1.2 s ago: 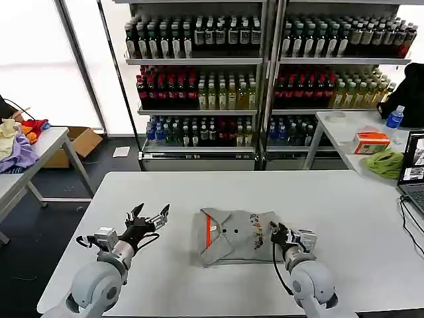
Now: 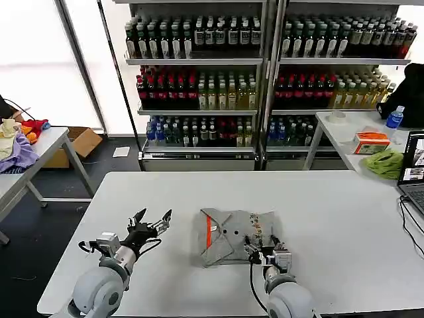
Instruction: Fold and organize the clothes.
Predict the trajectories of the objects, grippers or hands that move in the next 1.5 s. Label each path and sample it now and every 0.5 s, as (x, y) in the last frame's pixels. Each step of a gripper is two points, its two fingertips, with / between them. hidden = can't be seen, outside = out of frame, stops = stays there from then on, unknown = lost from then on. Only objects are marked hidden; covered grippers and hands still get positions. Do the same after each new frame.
robot's left gripper: (148, 208)/(169, 208) (147, 205)/(169, 206) (145, 201)/(168, 201) (134, 202)/(158, 203)
robot's right gripper: (248, 235)/(270, 233) (253, 230)/(276, 228) (303, 208)/(331, 209) (328, 207)/(357, 210)

